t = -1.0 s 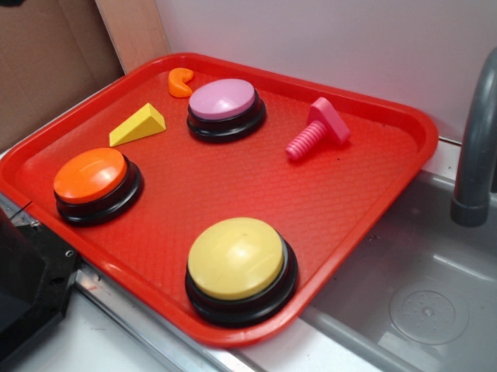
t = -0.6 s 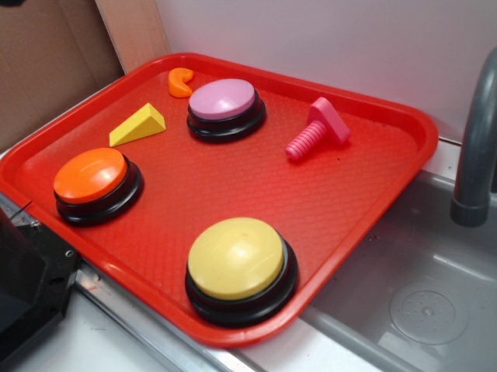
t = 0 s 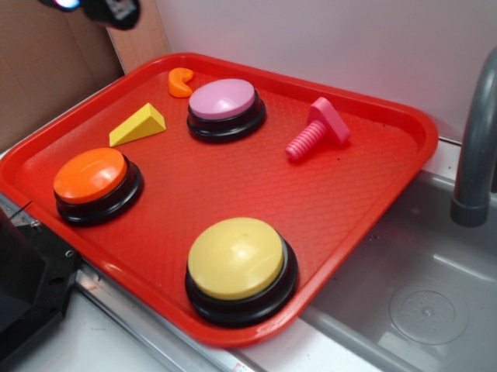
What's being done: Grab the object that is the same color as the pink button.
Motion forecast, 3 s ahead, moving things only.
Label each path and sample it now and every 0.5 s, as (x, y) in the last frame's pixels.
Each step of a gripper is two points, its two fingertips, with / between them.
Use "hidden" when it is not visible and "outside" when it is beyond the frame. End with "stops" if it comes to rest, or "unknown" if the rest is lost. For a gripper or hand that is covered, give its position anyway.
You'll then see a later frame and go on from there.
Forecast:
pink toy bolt: (319, 129) (319, 129) (319, 129) (318, 127) (317, 126) (294, 100) (221, 43)
robot's right gripper: (85, 19)/(130, 32) (206, 68)/(253, 81) (273, 115)/(316, 134) (299, 132)/(336, 152) (301, 138)/(325, 151) (282, 123)/(303, 136) (198, 68)/(221, 75)

